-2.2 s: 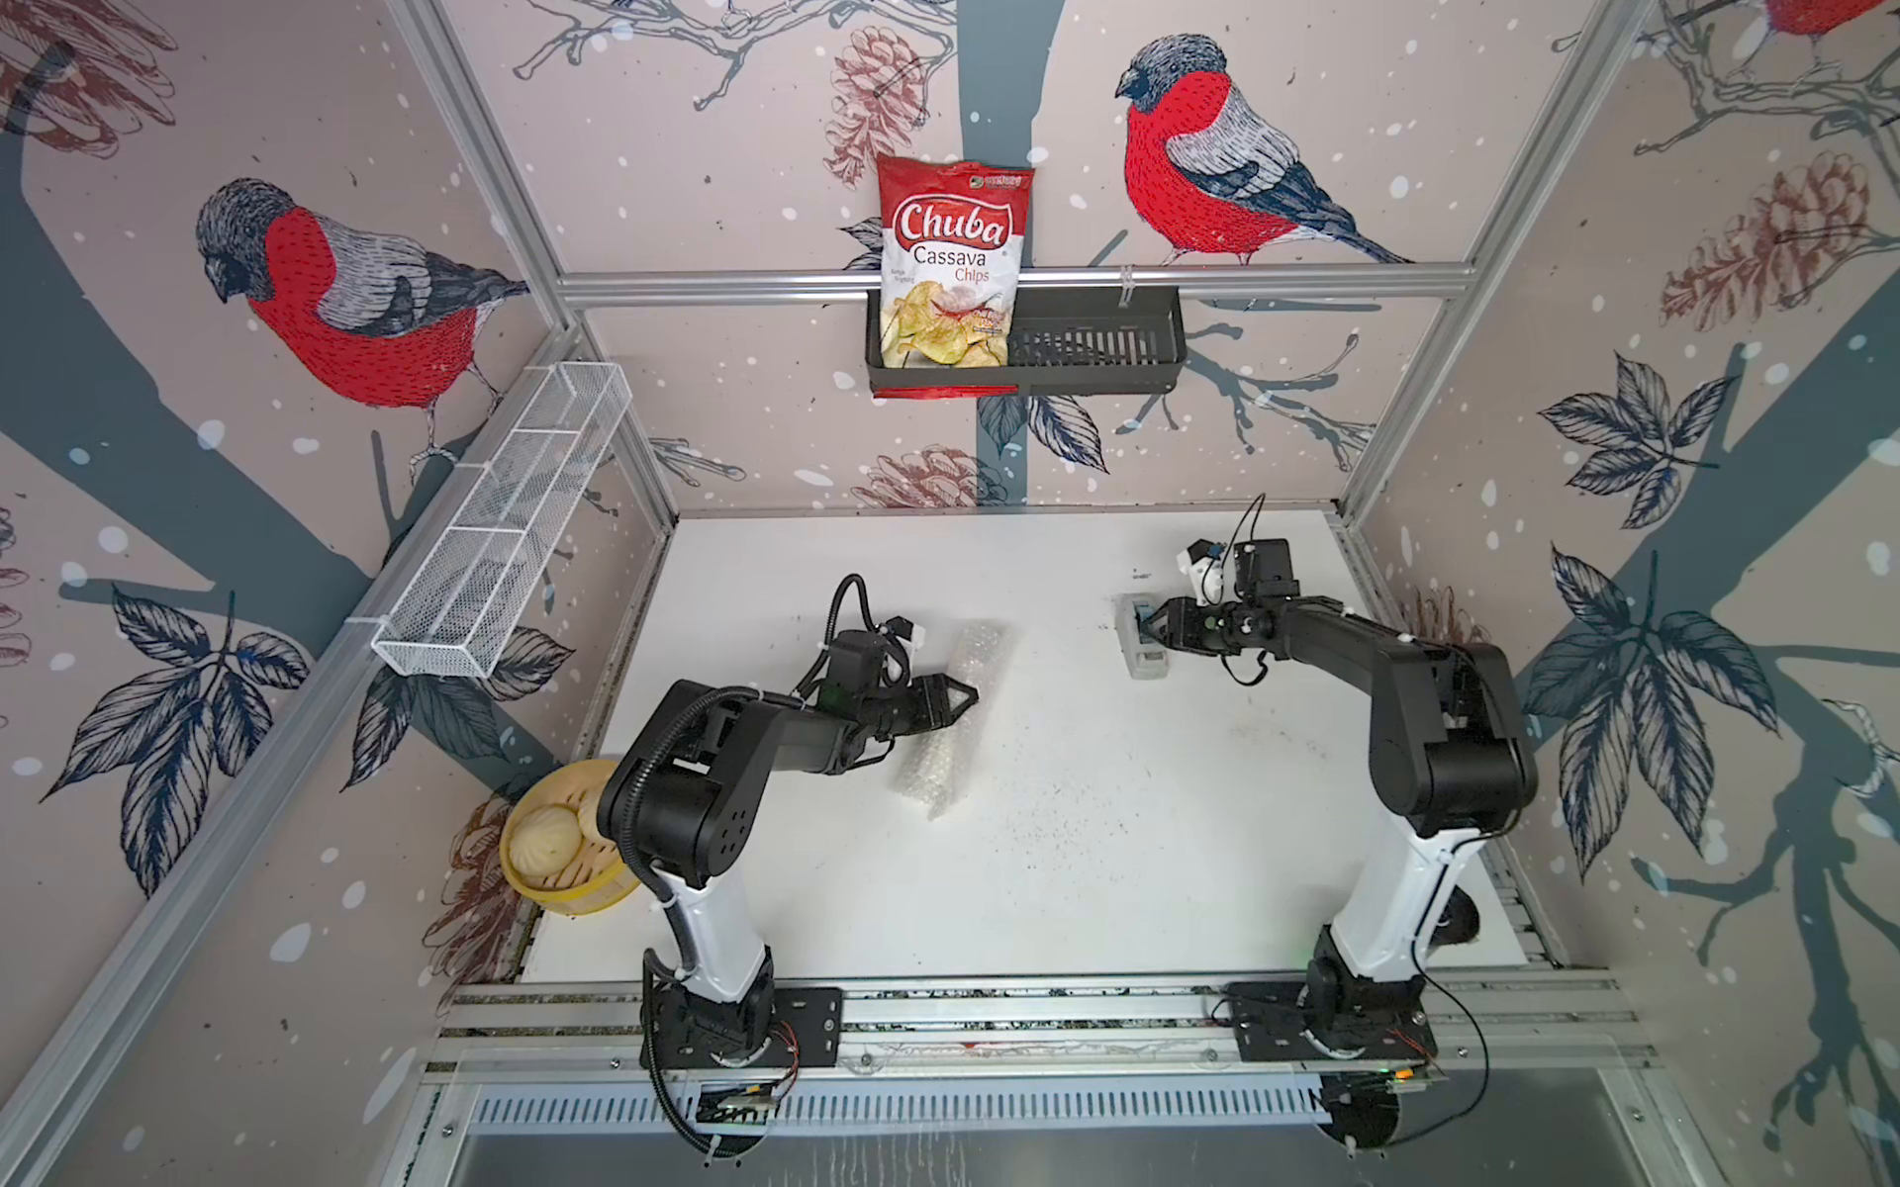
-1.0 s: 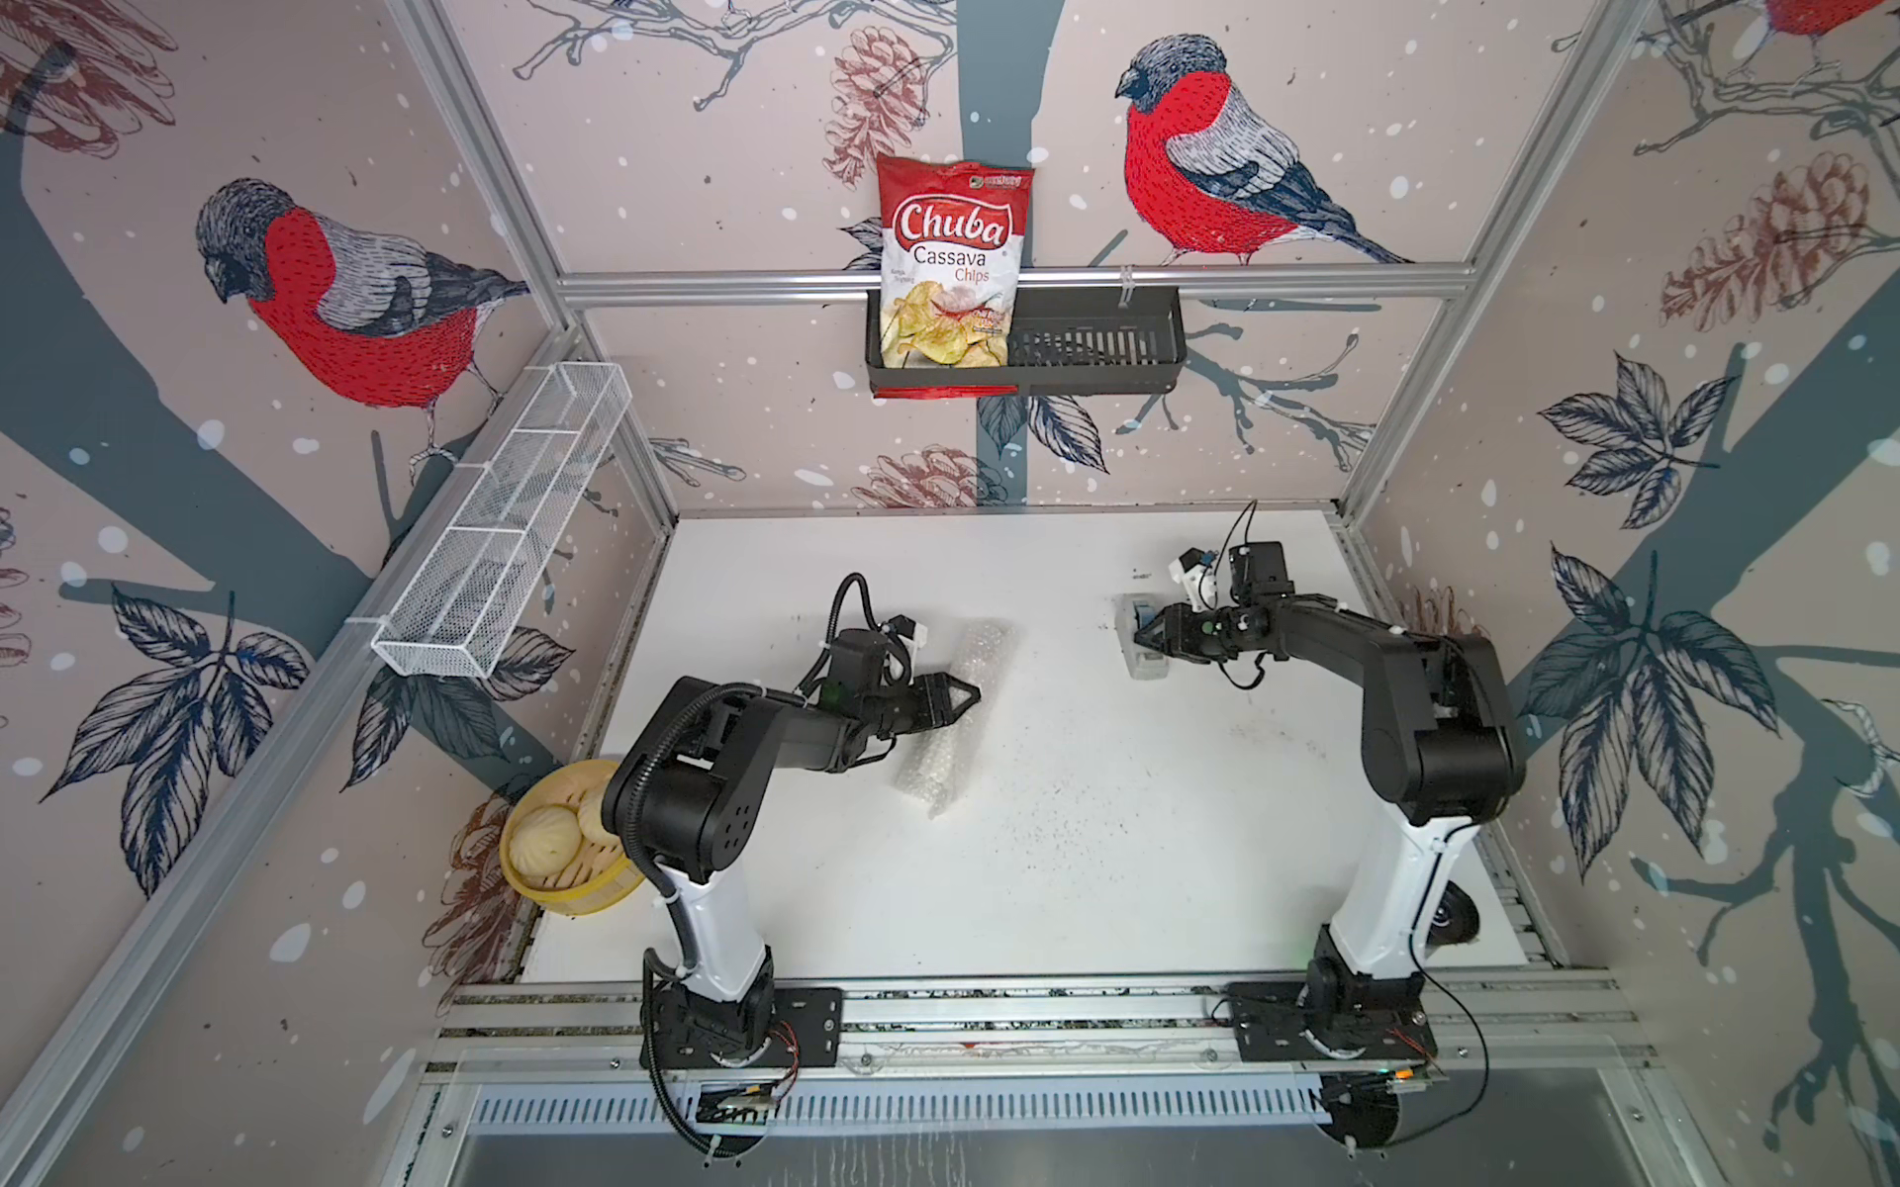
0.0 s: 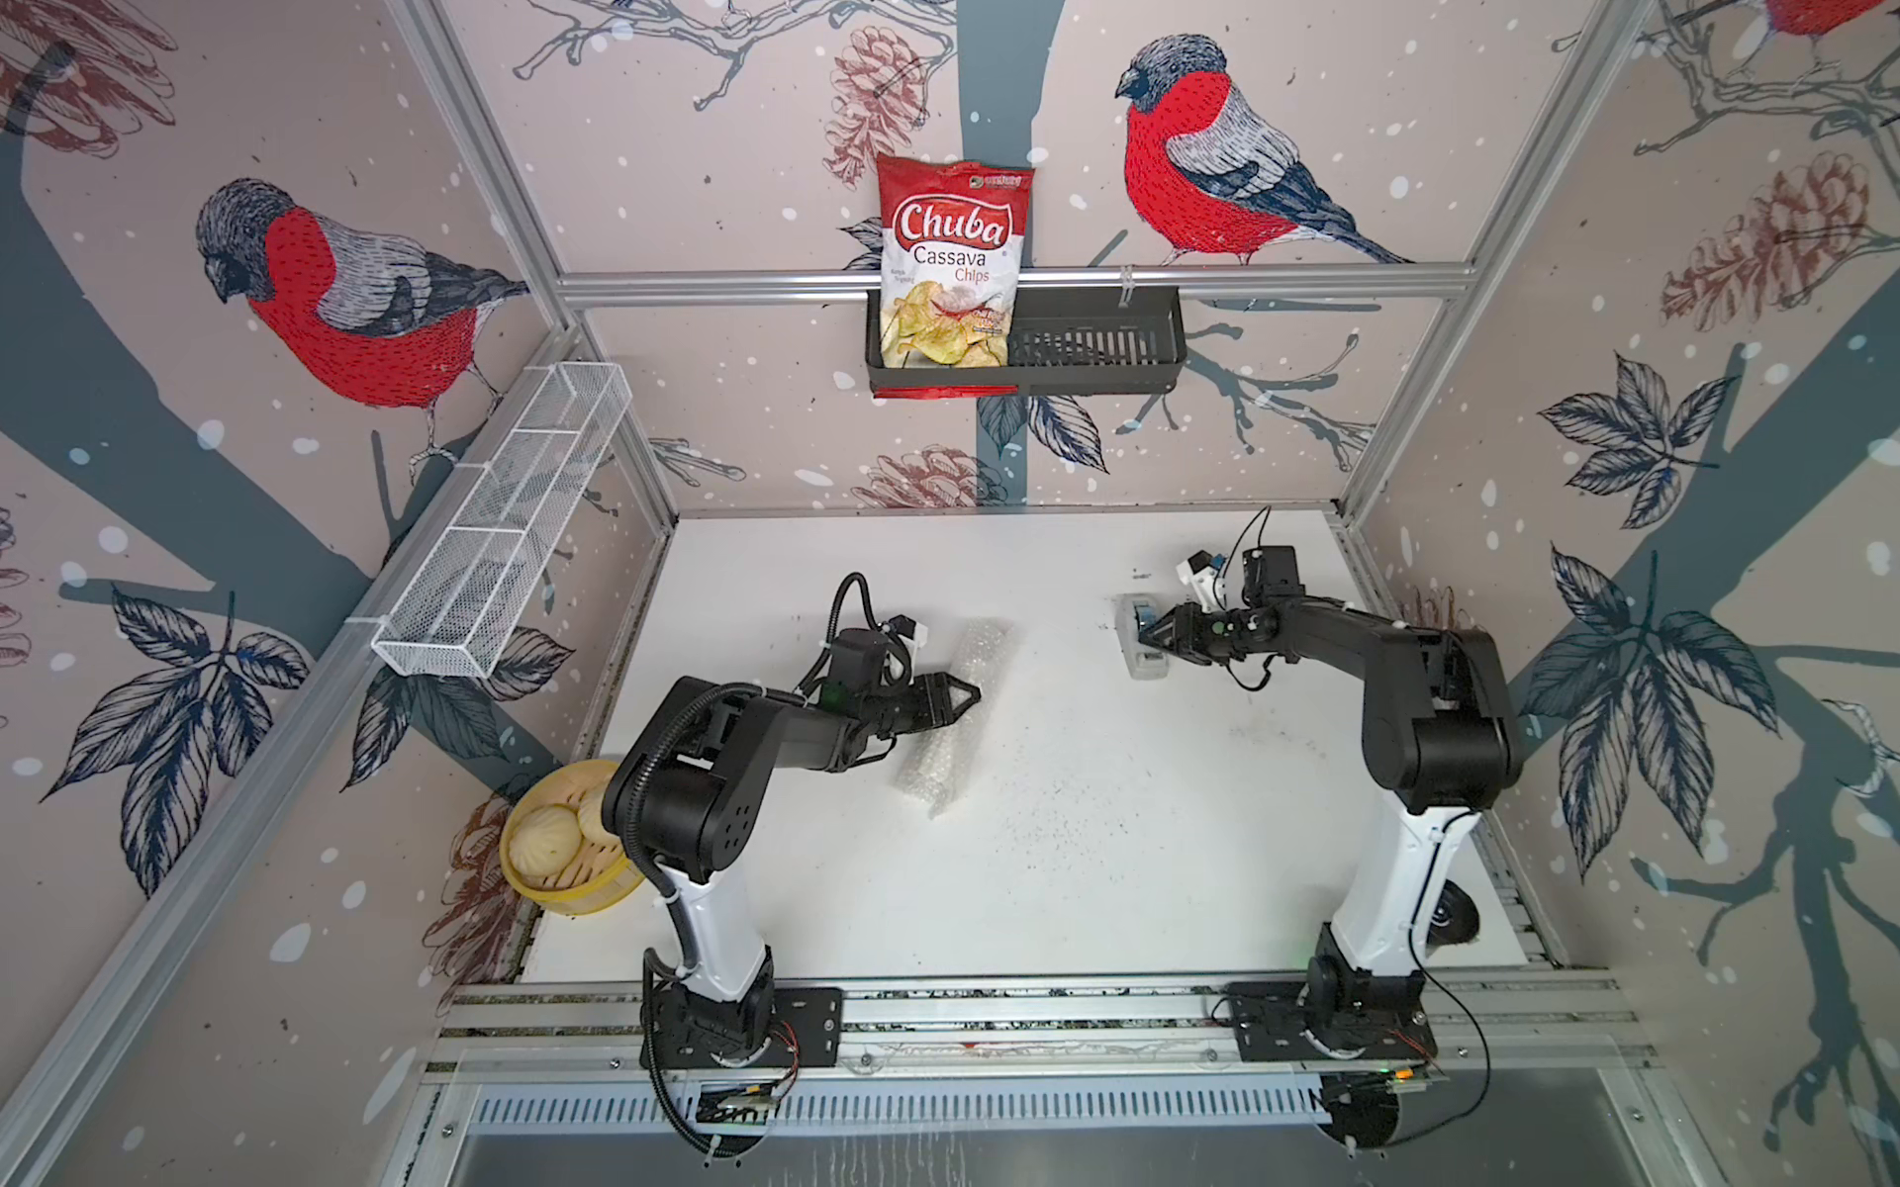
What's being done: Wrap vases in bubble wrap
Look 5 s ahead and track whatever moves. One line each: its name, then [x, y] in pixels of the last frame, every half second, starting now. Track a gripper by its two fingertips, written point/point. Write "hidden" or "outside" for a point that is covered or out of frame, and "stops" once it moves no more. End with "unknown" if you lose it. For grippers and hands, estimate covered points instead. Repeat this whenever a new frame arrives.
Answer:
robot's right gripper: [1139, 639]/[1150, 643] [1143, 640]/[1147, 642] [1143, 641]/[1144, 641] [1144, 635]/[1145, 635] [1147, 632]/[1148, 633] [1150, 625]/[1151, 625] [1148, 675]/[1149, 675] [1162, 687]/[1163, 688] [1176, 686]/[1177, 687] [1169, 650]/[1170, 651] [1011, 663]/[1012, 663]

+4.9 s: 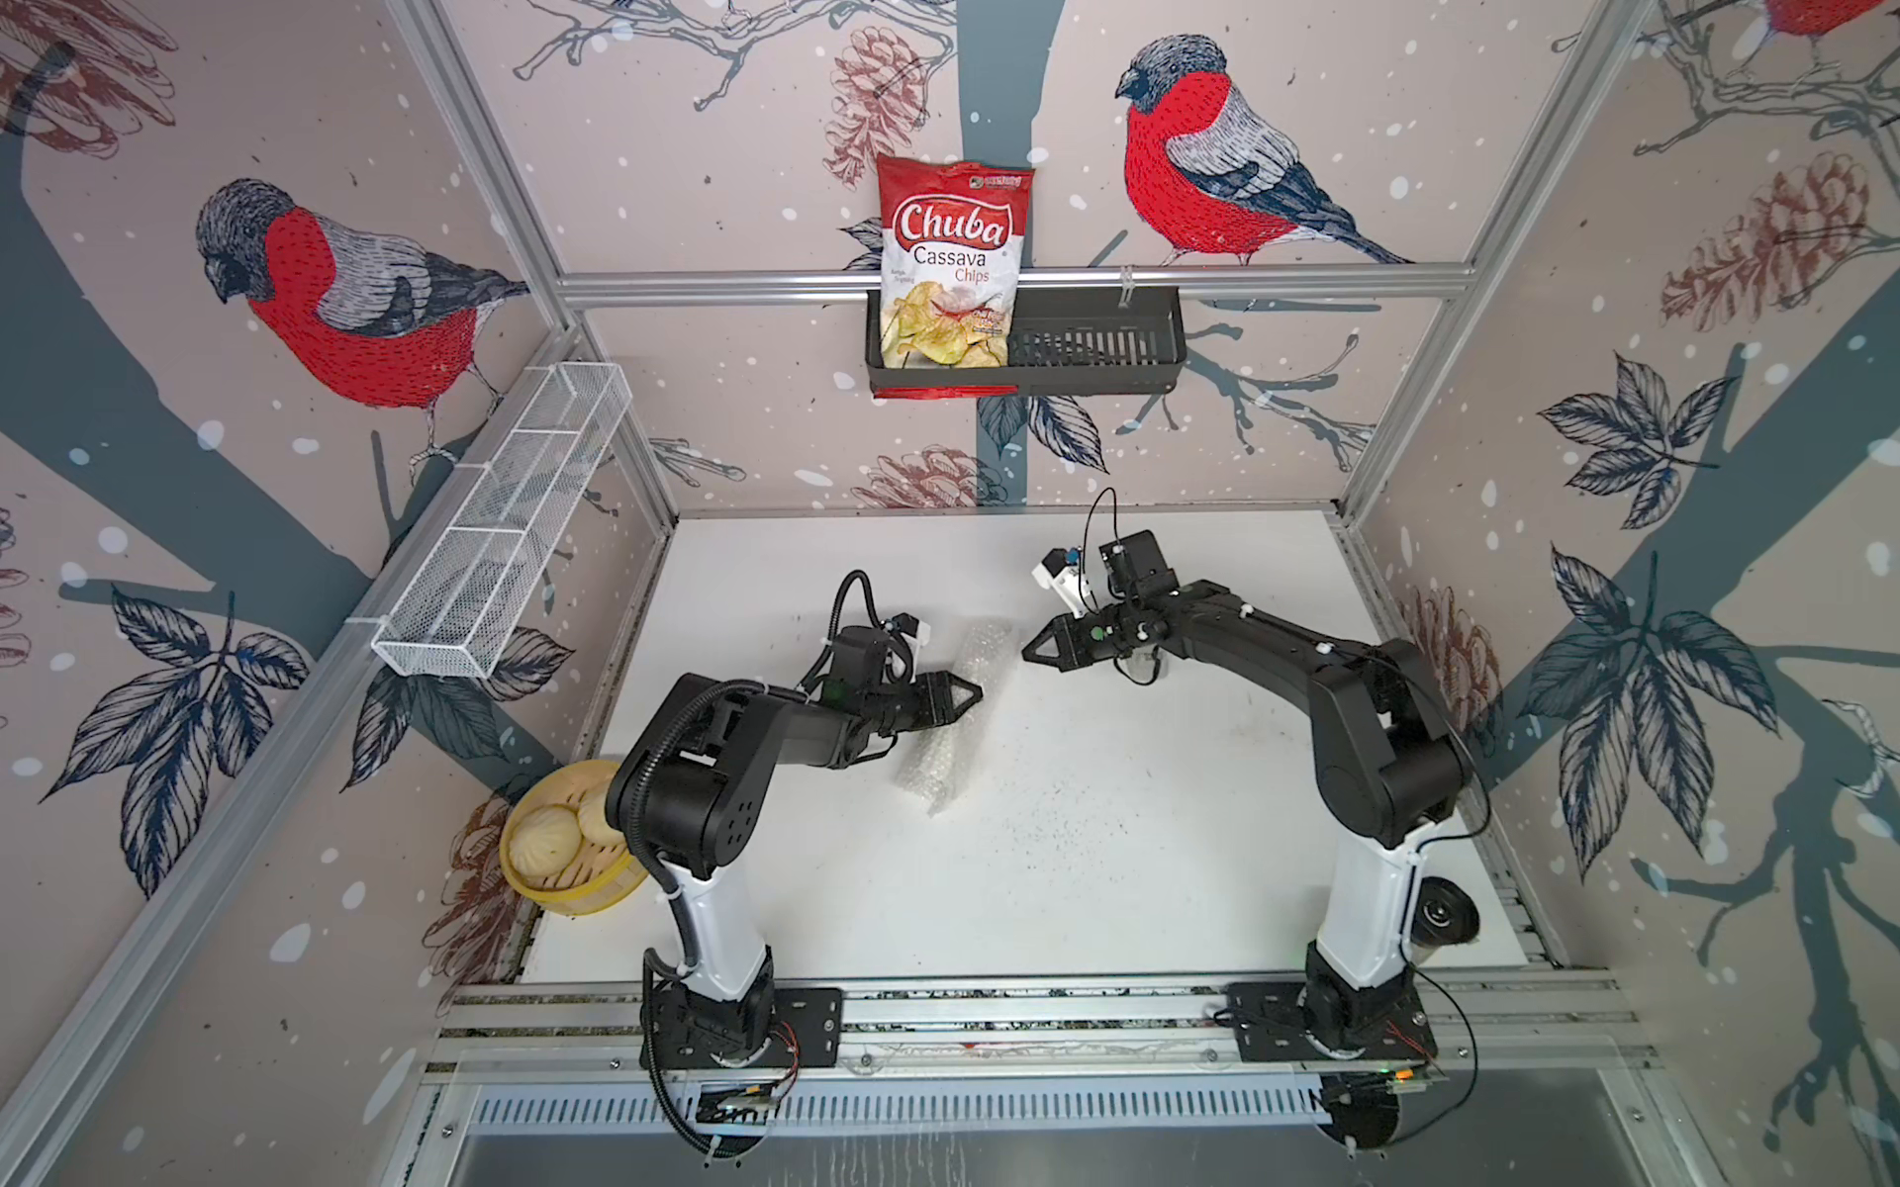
robot's right gripper: [1024, 655]/[1025, 655] [995, 676]/[996, 675] [990, 675]/[991, 675] [992, 679]/[993, 679] [984, 674]/[992, 673] [987, 661]/[1011, 657] [1012, 668]/[1018, 667] [988, 676]/[992, 675] [1014, 679]/[1019, 679] [981, 669]/[985, 669] [988, 680]/[993, 679]

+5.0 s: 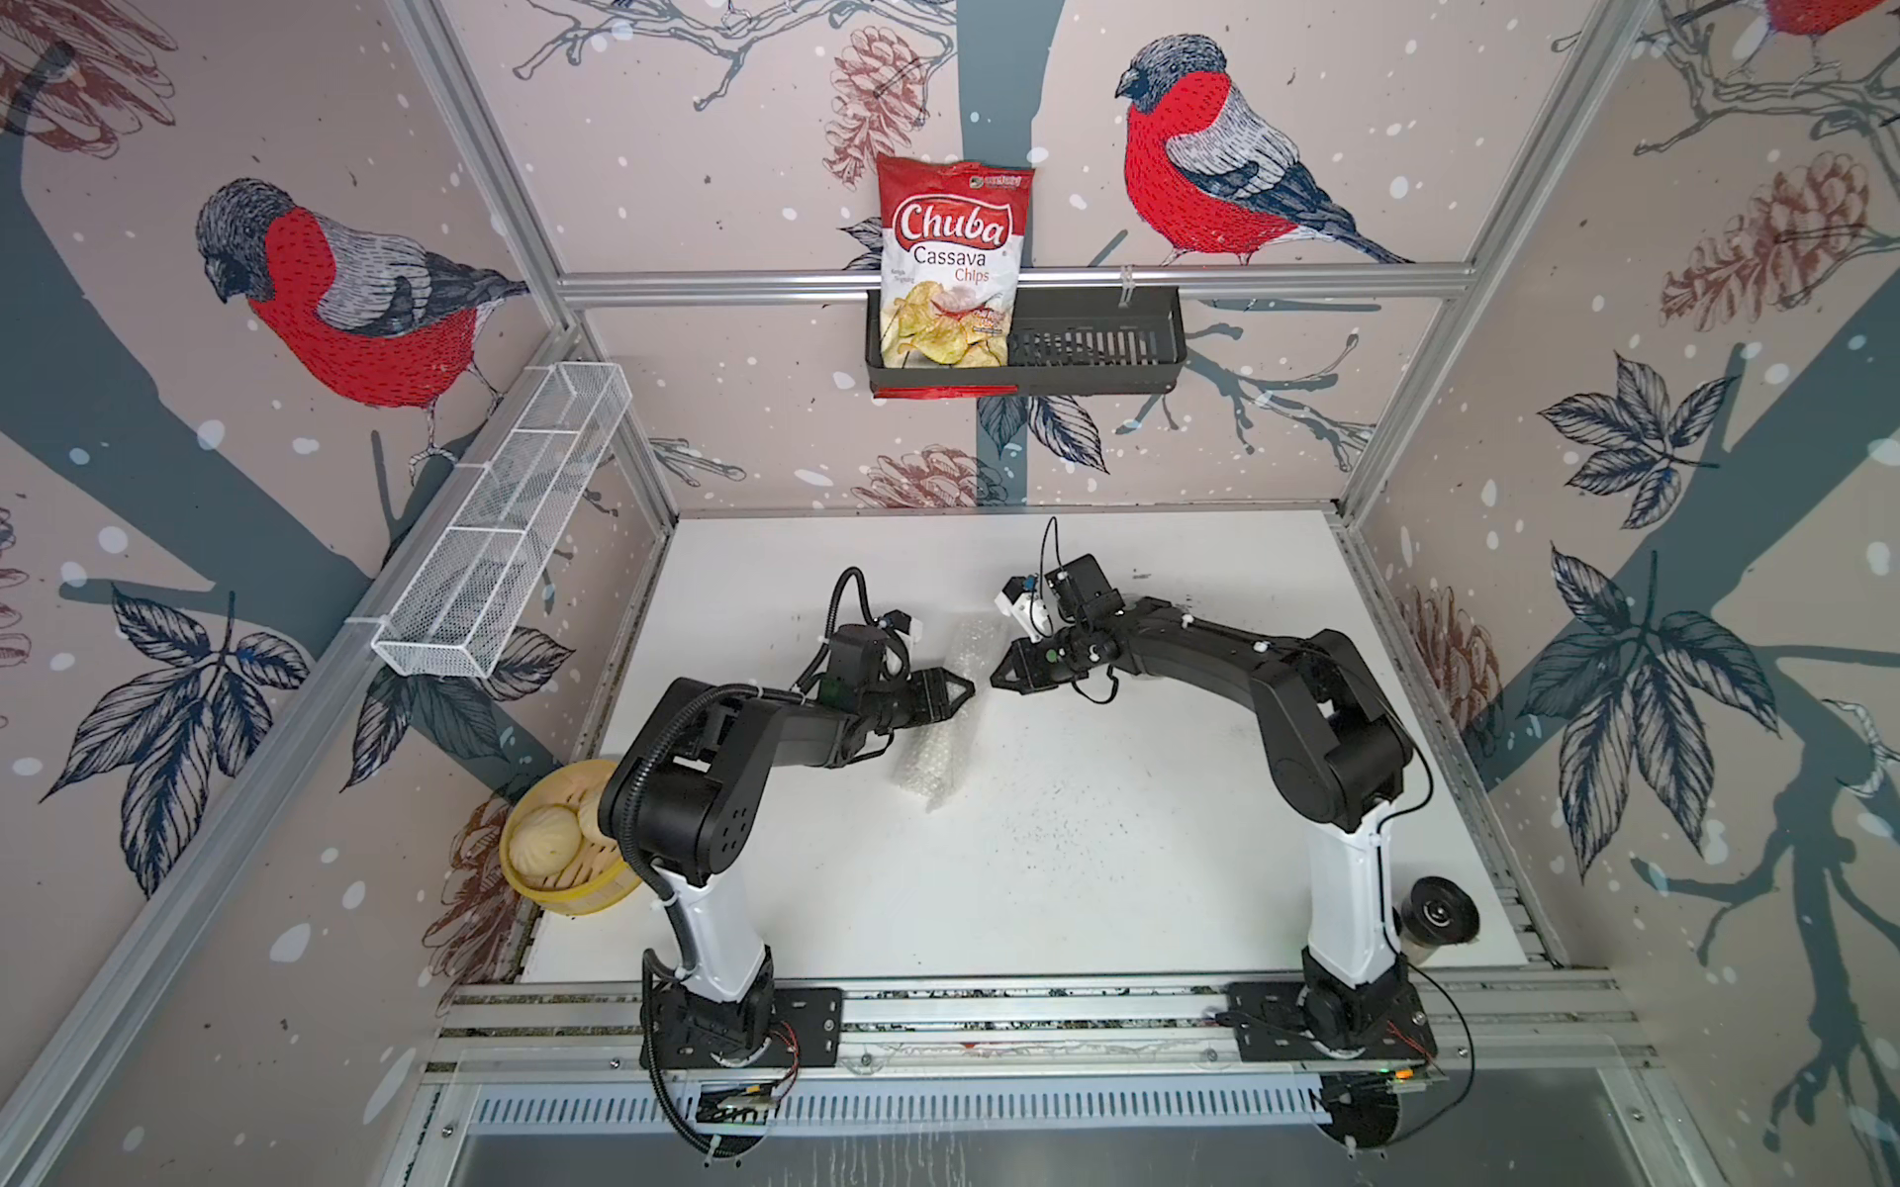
bubble-wrapped vase: [947, 709] [947, 709] [947, 709] [947, 709] [947, 709] [947, 709] [945, 709] [934, 707] [917, 703] [899, 697] [902, 697]
robot's left gripper: [945, 697]/[972, 691] [945, 698]/[972, 691] [945, 698]/[972, 691] [945, 698]/[972, 692] [945, 698]/[972, 692] [945, 698]/[972, 692] [945, 698]/[972, 692] [940, 698]/[968, 691] [902, 689]/[938, 669] [870, 657]/[926, 628] [791, 662]/[864, 651]
robot's right gripper: [991, 681]/[995, 680] [970, 660]/[974, 660] [975, 668]/[980, 667] [957, 654]/[961, 653] [958, 663]/[962, 662] [982, 667]/[986, 666] [992, 663]/[995, 662] [994, 680]/[1003, 679] [1087, 680]/[1107, 681] [1153, 625]/[1198, 628] [1303, 643]/[1371, 679]

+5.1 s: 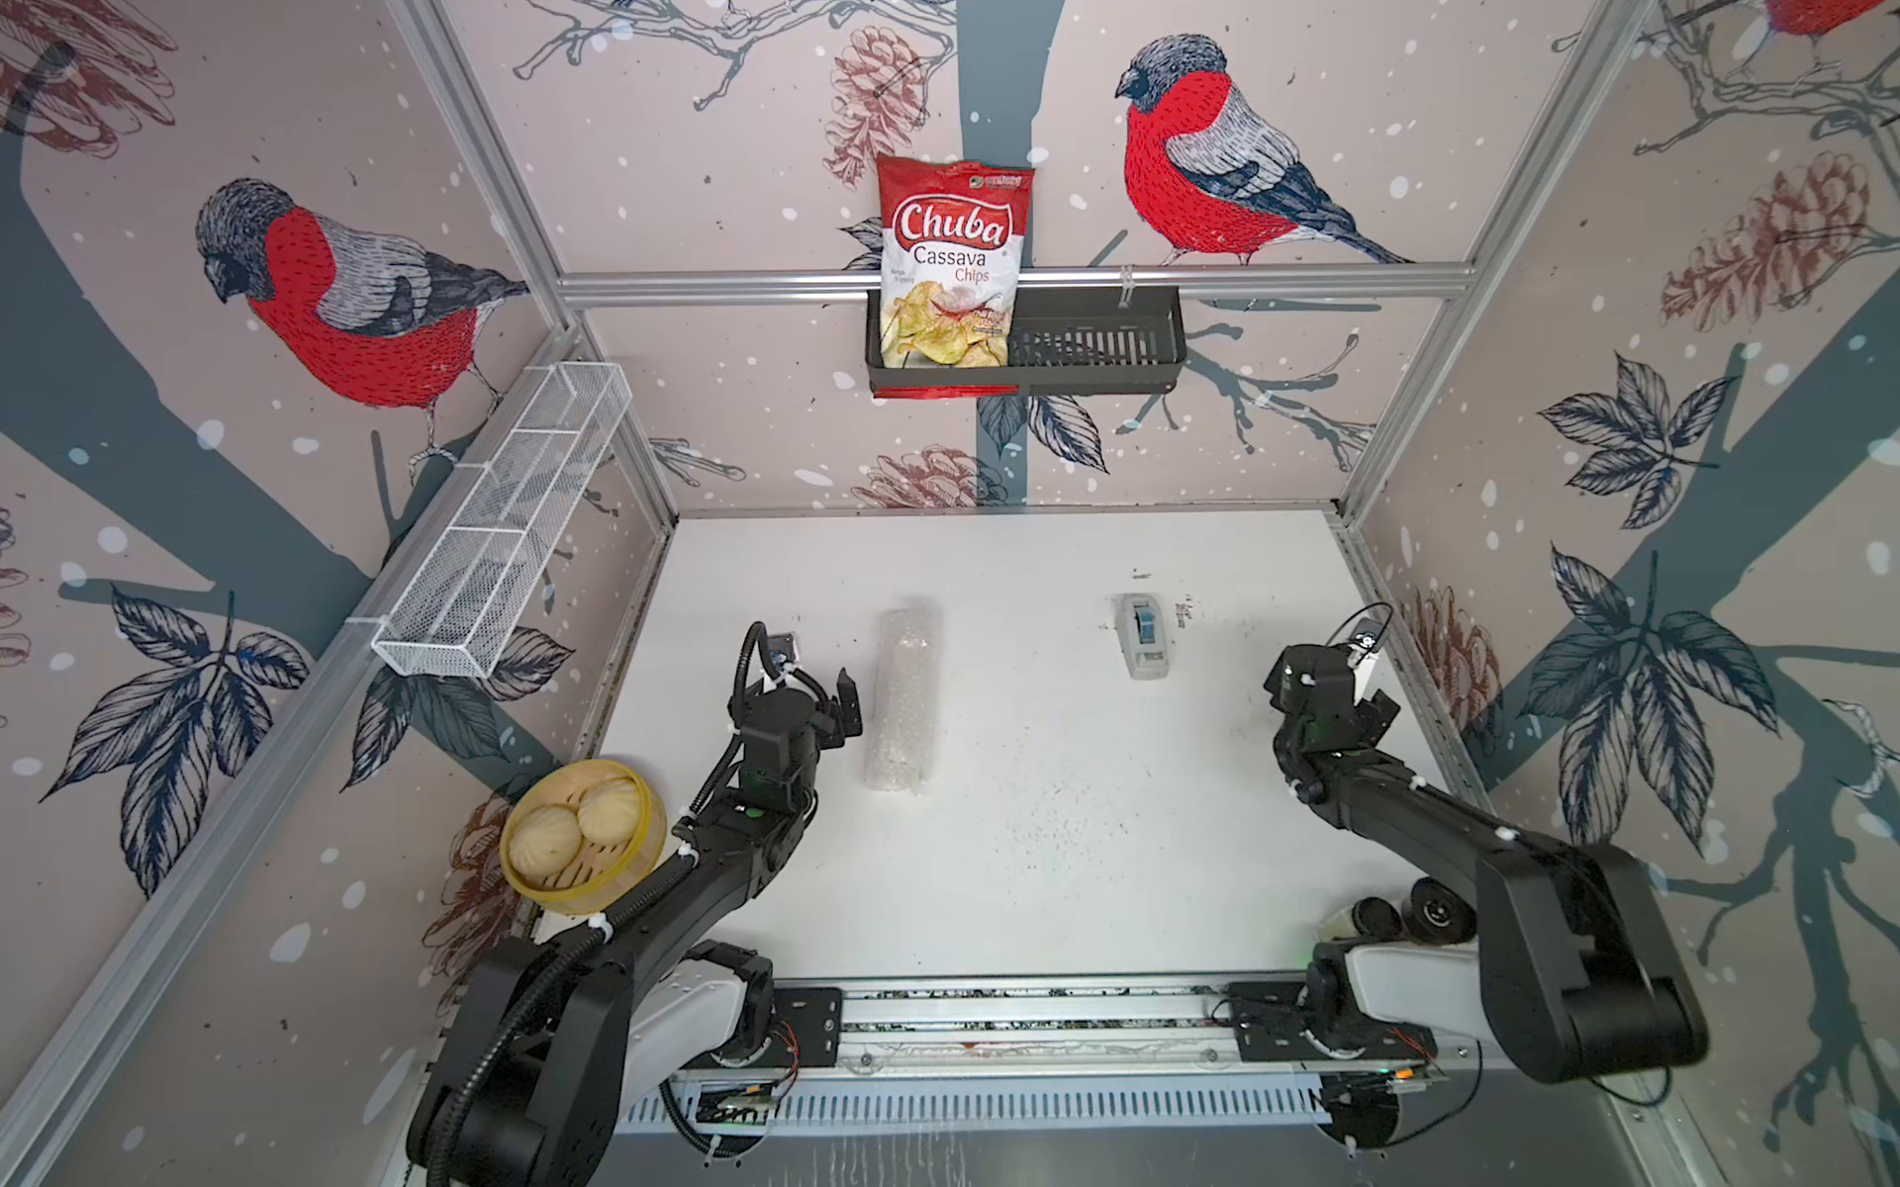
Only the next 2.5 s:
robot's left gripper: [767, 679]/[842, 671] [738, 676]/[812, 670] [722, 670]/[795, 659] stops

